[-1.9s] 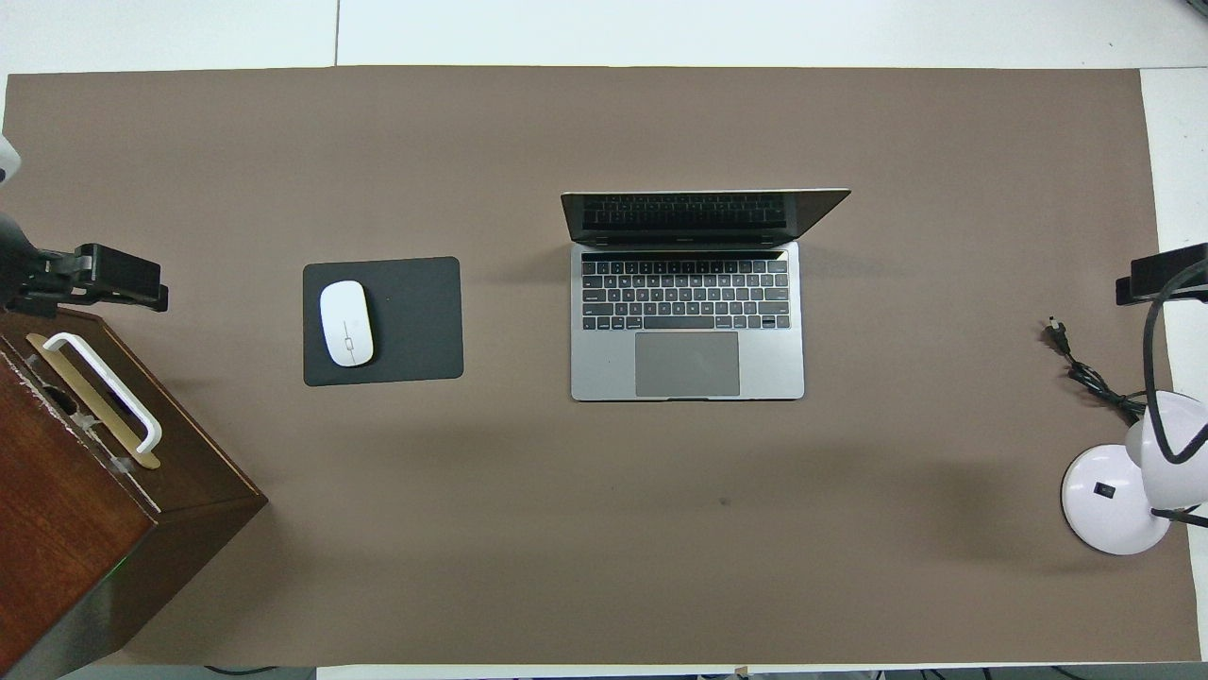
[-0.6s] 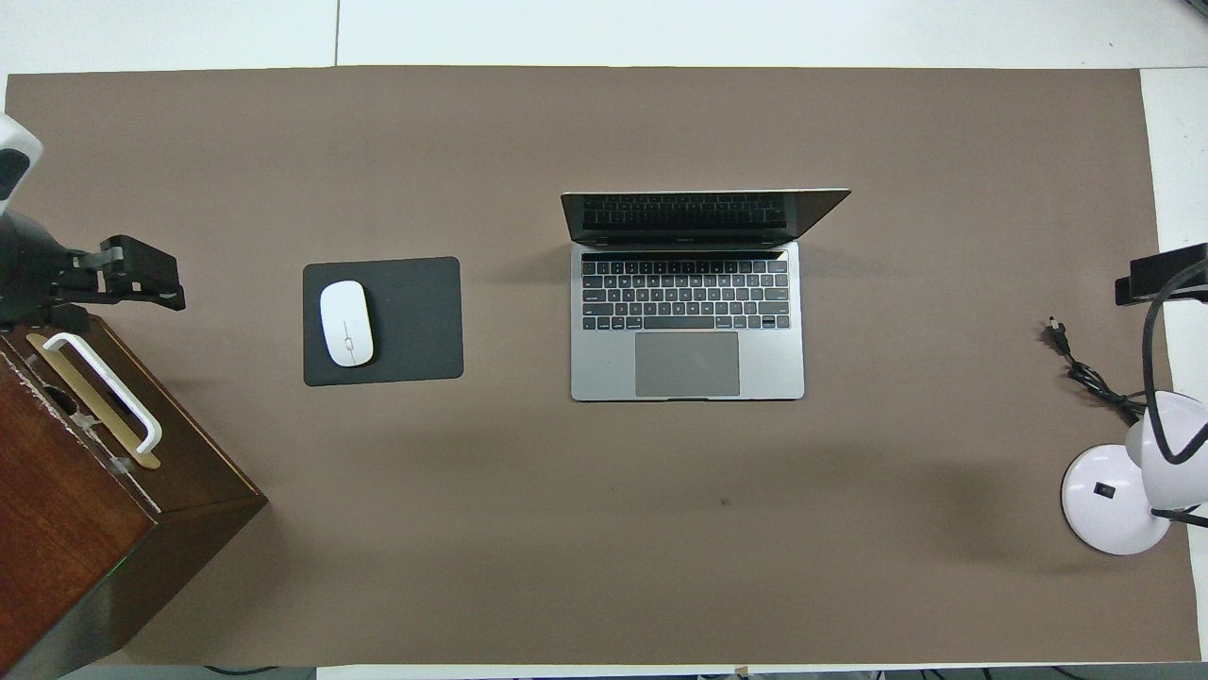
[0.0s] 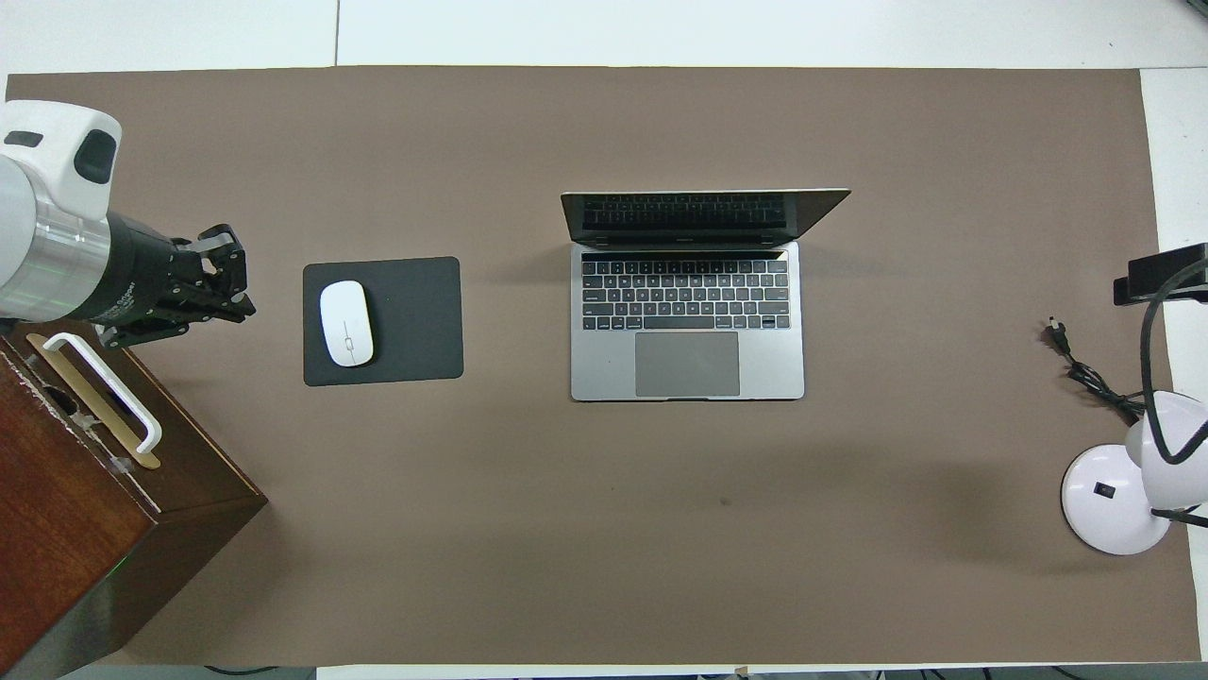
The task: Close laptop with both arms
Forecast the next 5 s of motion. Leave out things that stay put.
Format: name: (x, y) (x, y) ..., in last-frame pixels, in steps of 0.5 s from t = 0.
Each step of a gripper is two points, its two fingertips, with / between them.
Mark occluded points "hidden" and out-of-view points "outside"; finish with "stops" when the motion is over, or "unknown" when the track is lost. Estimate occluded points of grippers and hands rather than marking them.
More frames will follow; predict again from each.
robot's left gripper: (243, 303)/(234, 309) (320, 315)/(320, 316) (374, 316)/(374, 317) (422, 338)/(422, 339) (459, 346)/(460, 347) (523, 340)/(524, 341) (547, 364)/(547, 364) (571, 371)/(571, 371) (589, 375)/(589, 376) stops
robot's right gripper: outside/(1122, 291) outside/(1122, 273) (1206, 241)/(1101, 236) (1167, 202)/(1076, 198) (1093, 131)/(1018, 132) (998, 90)/(978, 90) (936, 93)/(935, 93) (821, 116)/(820, 116) (760, 133)/(759, 133) (743, 137)/(742, 137) (740, 137)/(739, 137)

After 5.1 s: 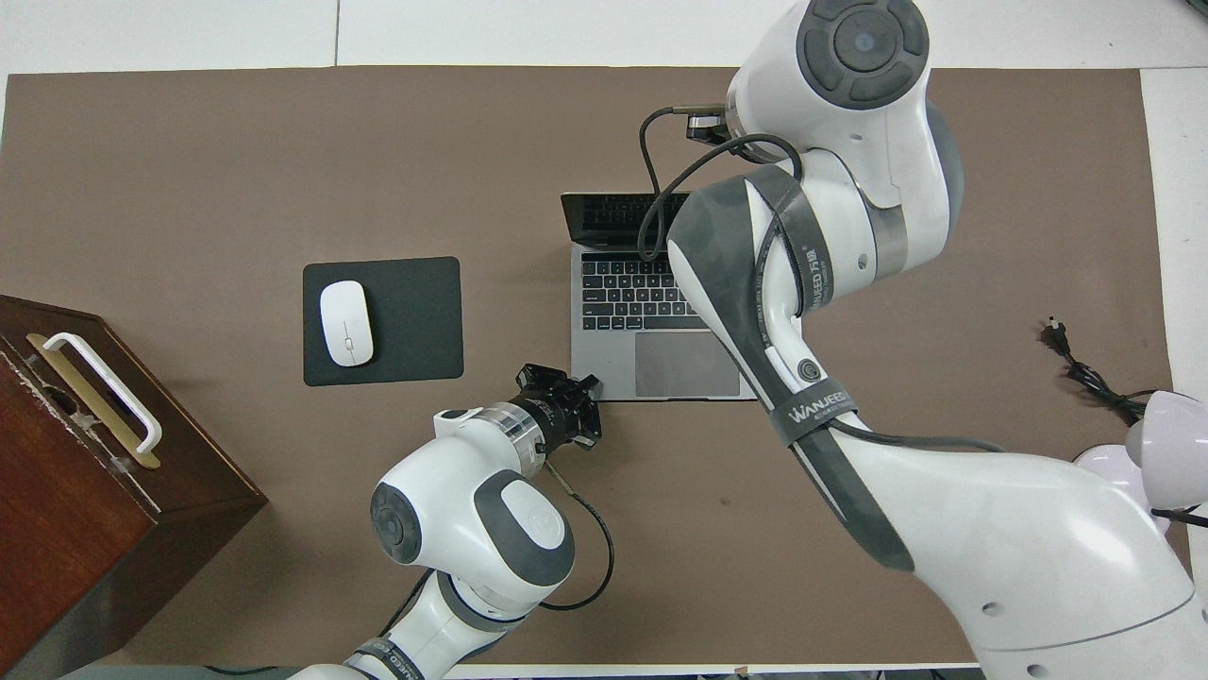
silver laptop: (693, 293) (693, 293) (692, 301) (689, 319) stops
robot's right gripper: (738, 139)/(737, 139) (726, 161)/(725, 161) (716, 197)/(715, 197) (715, 236)/(714, 236) (733, 284)/(733, 284) (743, 310)/(743, 310) (748, 323)/(748, 323) (750, 328)/(750, 328) (752, 334)/(751, 334) stops

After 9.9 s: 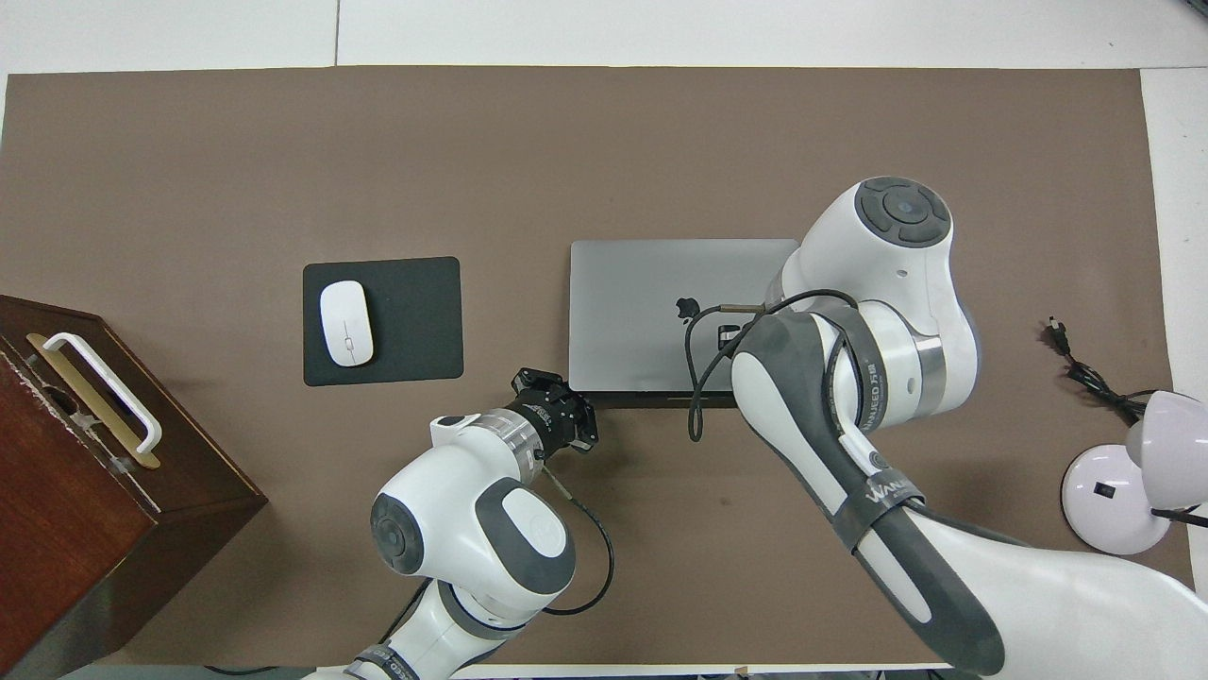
robot's left gripper: (585, 380)/(585, 380) (583, 379)/(583, 380) (564, 367)/(565, 368) (551, 355)/(552, 356) (499, 321)/(500, 321) (438, 249)/(439, 249) (369, 180)/(370, 181) (324, 148)/(324, 148) (257, 176)/(257, 177) (227, 270)/(227, 271) (202, 309)/(181, 327)
robot's right gripper: (751, 365)/(750, 365) (759, 357)/(758, 357) (800, 331)/(799, 331) (924, 289)/(923, 289) (1039, 276)/(1039, 276) (1095, 275)/(1094, 276) (1161, 273)/(1078, 279) outside/(1093, 286) (1205, 314)/(1089, 315) outside/(1091, 310) outside/(1092, 303)

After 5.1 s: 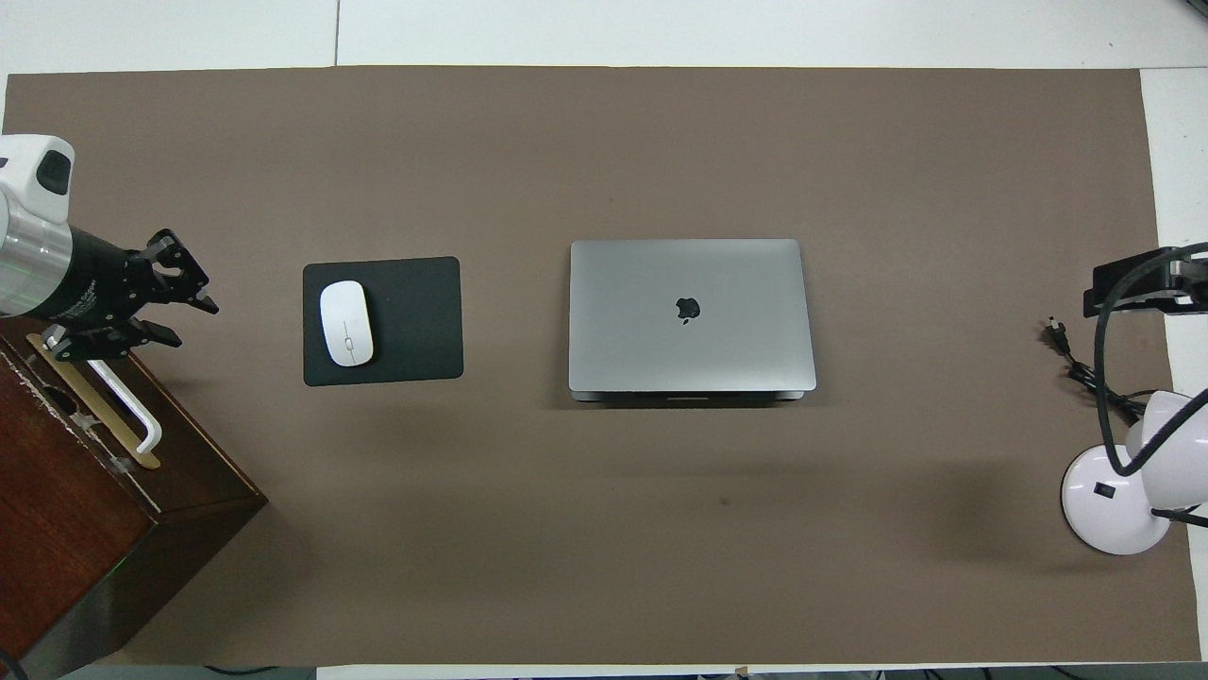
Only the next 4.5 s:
robot's left gripper: (208, 303)/(173, 335) (227, 273)/(159, 332) (207, 295)/(121, 332) (194, 304)/(99, 328) (207, 304)/(111, 324) (203, 300)/(107, 321) (194, 298)/(97, 320) (182, 317)/(81, 339) stops

